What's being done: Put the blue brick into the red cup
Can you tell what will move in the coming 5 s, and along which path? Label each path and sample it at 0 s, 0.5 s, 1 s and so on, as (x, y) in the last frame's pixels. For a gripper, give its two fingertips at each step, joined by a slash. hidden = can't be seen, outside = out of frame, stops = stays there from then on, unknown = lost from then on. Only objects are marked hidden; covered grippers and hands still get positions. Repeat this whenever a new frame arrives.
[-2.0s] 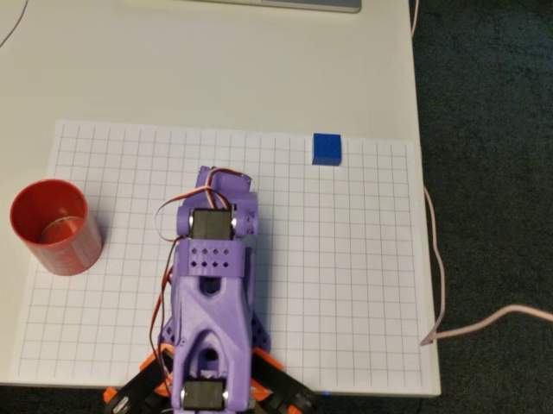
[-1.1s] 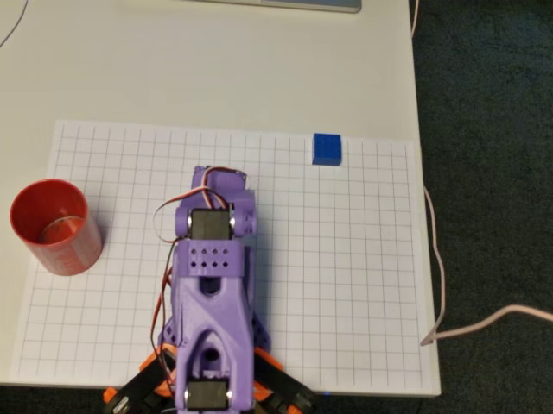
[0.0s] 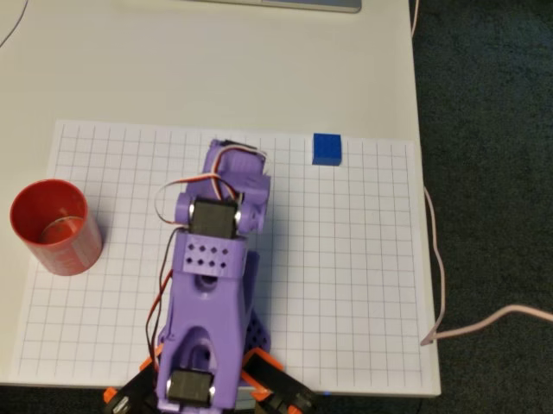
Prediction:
gripper: (240, 162)/(240, 162) (253, 122)/(253, 122) (266, 78)/(266, 78) (311, 121)/(311, 121) (341, 151)/(341, 151) (325, 147)/(325, 147) (328, 150)/(318, 81) (321, 165)/(309, 97) (330, 170)/(328, 152) (358, 117)/(358, 95) (279, 49)/(276, 24)

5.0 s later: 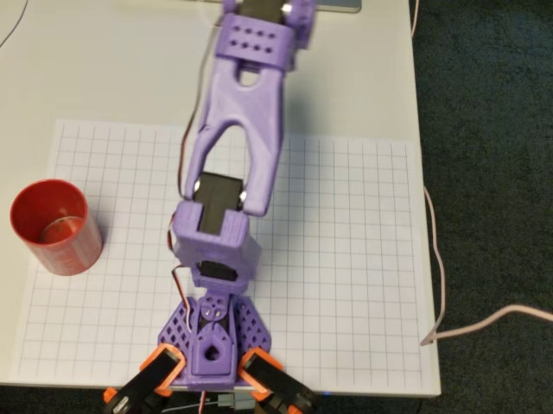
gripper: (279, 49)/(276, 24) (147, 76)/(136, 51) (51, 180)/(28, 156) (33, 227)/(9, 208) (49, 206)/outside (51, 205)/(46, 201) (90, 95)/(90, 95) (264, 12)/(264, 12) (227, 100)/(227, 100) (224, 178)/(224, 178) (219, 195)/(219, 195)

